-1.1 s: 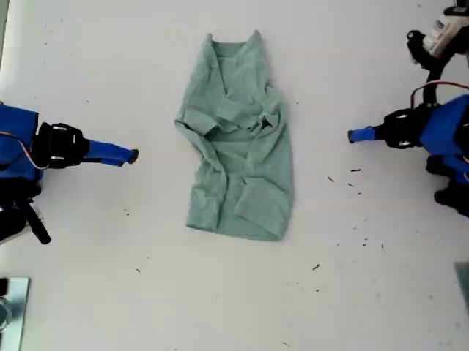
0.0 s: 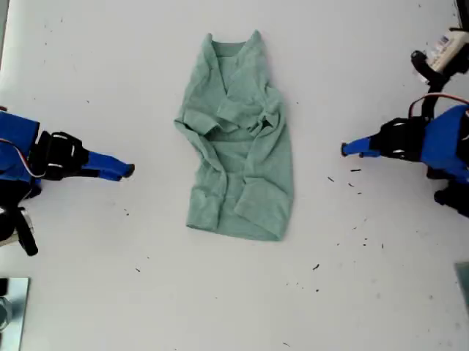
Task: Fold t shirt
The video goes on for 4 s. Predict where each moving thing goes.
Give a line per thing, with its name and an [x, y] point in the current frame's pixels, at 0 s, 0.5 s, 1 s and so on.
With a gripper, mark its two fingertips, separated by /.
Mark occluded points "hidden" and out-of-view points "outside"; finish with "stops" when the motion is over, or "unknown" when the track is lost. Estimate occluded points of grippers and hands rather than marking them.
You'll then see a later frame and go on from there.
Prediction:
green t-shirt: [237, 144] [237, 144] [237, 144] [237, 144] [234, 152] [232, 158] [233, 136] [231, 129] [232, 128]
robot's left gripper: [128, 177]/[123, 179] [121, 175]/[121, 175] [154, 193]/[139, 191] [197, 216]/[172, 206] [197, 222]/[197, 222] [197, 247]/[197, 247] [217, 110]/[212, 110] [143, 46]/[125, 56] [128, 171]/[124, 174]
robot's right gripper: [361, 152]/[351, 150] [346, 168]/[345, 168] [318, 182]/[294, 189] [294, 201]/[267, 213] [277, 203]/[275, 204] [271, 213]/[269, 215] [271, 104]/[267, 105] [369, 33]/[345, 26] [361, 146]/[350, 144]

